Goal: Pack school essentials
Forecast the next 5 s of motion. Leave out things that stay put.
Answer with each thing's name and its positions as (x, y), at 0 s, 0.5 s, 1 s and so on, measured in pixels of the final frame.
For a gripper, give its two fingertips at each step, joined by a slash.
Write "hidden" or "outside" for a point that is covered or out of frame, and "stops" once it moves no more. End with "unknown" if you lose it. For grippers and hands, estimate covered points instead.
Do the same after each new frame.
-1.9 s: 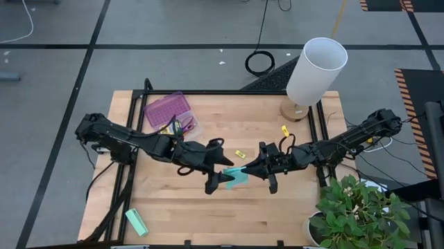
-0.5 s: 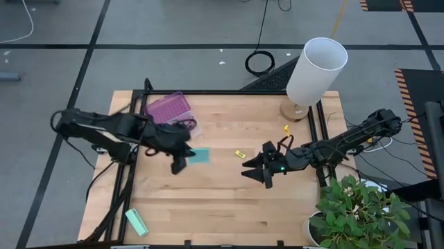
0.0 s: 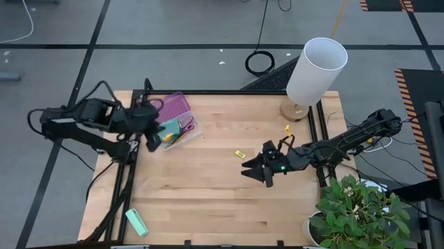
blue sticky note pad: (169, 129) (186, 122) stops
robot's left gripper: (165, 128)/(166, 129) (183, 121)/(183, 122) (187, 119)/(188, 119) (189, 119)/(189, 119) (185, 118)/(186, 118) (187, 121)/(188, 121) (184, 119)/(186, 120) (179, 115)/(185, 120) (179, 109)/(185, 114) (185, 121)/(186, 122) (186, 117)/(186, 117)
robot's right gripper: (242, 172)/(242, 165) (241, 168)/(242, 163) (241, 164)/(242, 160) (239, 157)/(242, 153) stops

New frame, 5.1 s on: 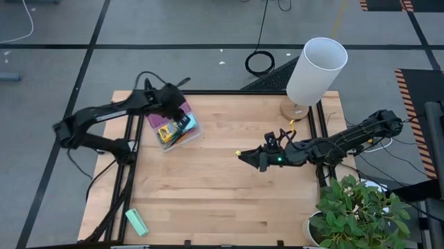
robot's left gripper: (185, 115)/(185, 115) (187, 131)/(188, 131) (197, 159)/(198, 160) (215, 158)/(216, 159) (216, 156)/(217, 156) (216, 155)/(217, 156) (216, 157)/(217, 157) (215, 157)/(216, 157) (215, 157)/(216, 157) (215, 157)/(216, 158) (218, 145)/(222, 152)
robot's right gripper: (239, 156)/(241, 153) (239, 152)/(244, 146) (247, 151)/(251, 141) (247, 154)/(249, 144) (241, 158)/(244, 148) (240, 159)/(243, 150) (239, 159)/(242, 152) (240, 158)/(242, 153) (240, 157)/(241, 154) (237, 155)/(237, 152) (245, 159)/(244, 157)

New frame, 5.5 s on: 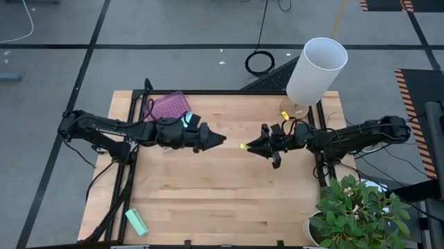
robot's left gripper: (223, 142)/(227, 138) (232, 152)/(236, 146) (236, 151)/(240, 146) (237, 149)/(242, 144) (239, 149)/(243, 144) (240, 147)/(244, 142) (242, 145)/(244, 142) stops

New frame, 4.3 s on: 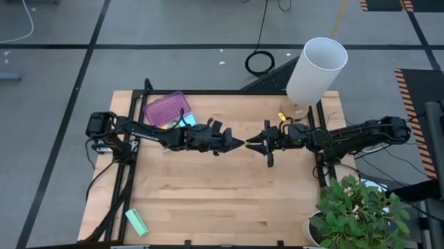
small yellow eraser: (244, 145) (244, 145) (244, 143) (211, 124) (191, 124) (185, 131) (183, 136) (181, 138) stops
robot's left gripper: (243, 144)/(245, 142) (243, 143)/(244, 143) (243, 141)/(243, 141) (213, 122)/(213, 122) (187, 123)/(187, 123) (185, 130)/(185, 130) (183, 137)/(184, 136) (178, 141)/(183, 138) (183, 132)/(188, 129) (191, 111)/(194, 114) (194, 107)/(195, 110)
robot's right gripper: (246, 145)/(246, 142) (246, 145)/(246, 142) (247, 147)/(246, 135) (260, 141)/(259, 130) (263, 141)/(261, 130) (262, 139)/(261, 130) (262, 137)/(262, 129) stops

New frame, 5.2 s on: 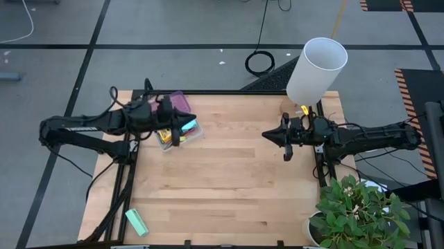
robot's left gripper: (196, 115)/(196, 115) (197, 119)/(197, 120) (199, 141)/(199, 141) (197, 144)/(197, 144) (192, 147)/(192, 147) (192, 148)/(192, 148) (192, 148)/(192, 148) (192, 149)/(192, 149) (184, 149)/(184, 149) (179, 149)/(179, 149) (174, 147)/(174, 147)
robot's right gripper: (262, 134)/(262, 133) (267, 133)/(267, 133) (266, 134)/(266, 134) (266, 135)/(266, 135) (270, 139)/(270, 139) (275, 140)/(275, 140) (278, 150)/(278, 150) (276, 148)/(276, 148) stops

